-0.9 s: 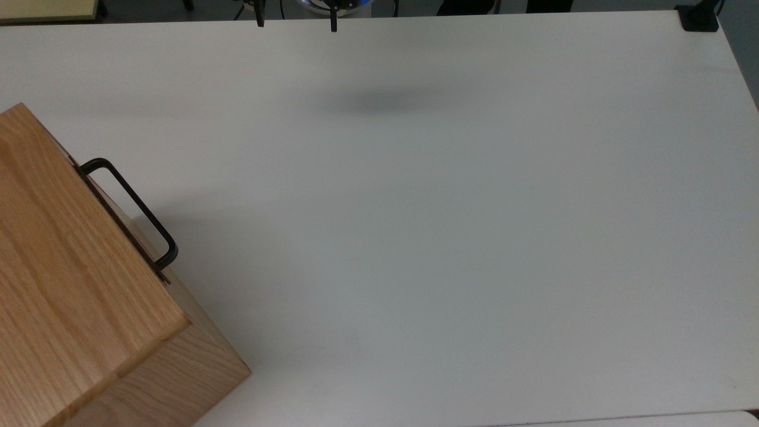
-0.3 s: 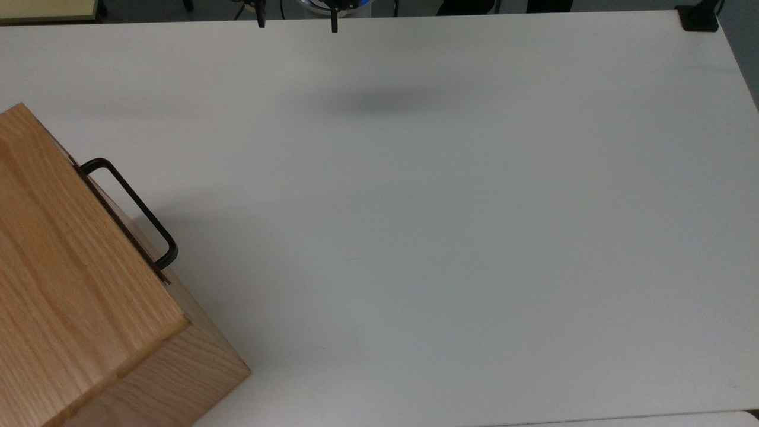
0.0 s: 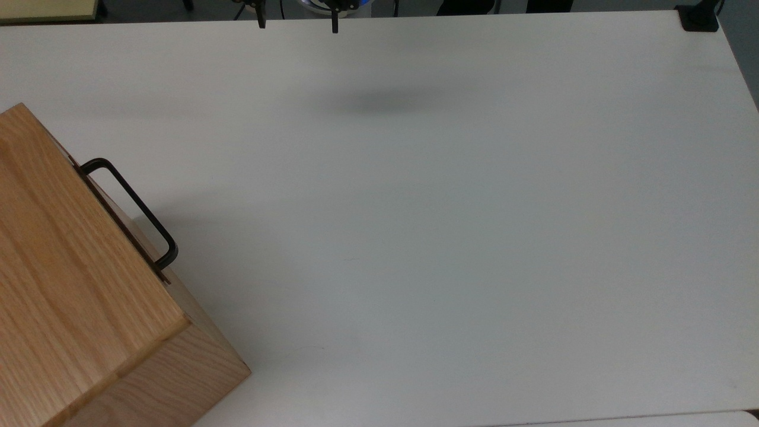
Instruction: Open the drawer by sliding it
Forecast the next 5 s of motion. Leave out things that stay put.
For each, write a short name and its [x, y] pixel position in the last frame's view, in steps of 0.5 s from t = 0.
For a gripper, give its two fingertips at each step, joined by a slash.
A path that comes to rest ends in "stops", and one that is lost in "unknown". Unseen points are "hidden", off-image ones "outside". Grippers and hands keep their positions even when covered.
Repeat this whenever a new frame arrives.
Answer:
wooden drawer with black handle: [66, 278] [66, 278] [66, 278] [66, 278] [66, 278] [66, 278] [66, 278] [66, 278] [83, 270] [148, 242] [191, 225]
wooden cabinet: [74, 304] [74, 304] [74, 304] [74, 304] [74, 304] [74, 304] [74, 304] [74, 304] [74, 304] [79, 314] [84, 321]
gripper: [267, 24]/[333, 29] [271, 41]/[338, 44] [245, 89]/[315, 87] [204, 141]/[274, 141] [158, 174]/[226, 176] [126, 203]/[177, 203] [127, 212]/[149, 211] [129, 214]/[141, 214] [142, 209]/[154, 209] [220, 186]/[230, 186] [270, 173]/[280, 173]

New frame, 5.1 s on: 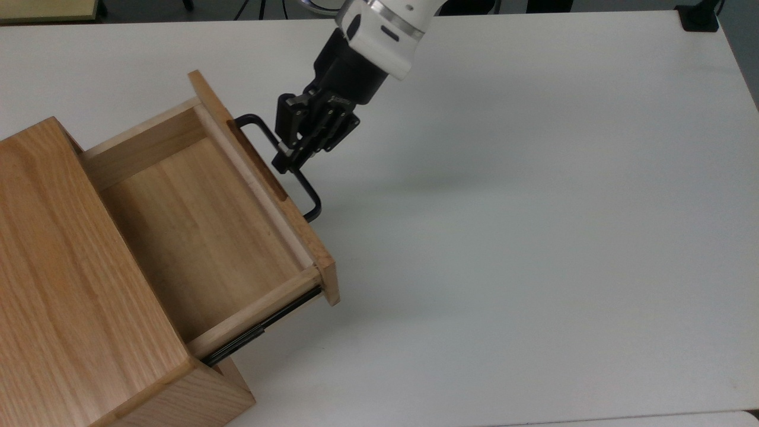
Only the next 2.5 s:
wooden drawer with black handle: [196, 223] [216, 210] stops
gripper: [276, 171]/[286, 171] [316, 155]/[332, 156] [325, 129]/[359, 130] [349, 64]/[393, 60] [299, 19]/[365, 14] [287, 15]/[353, 14]

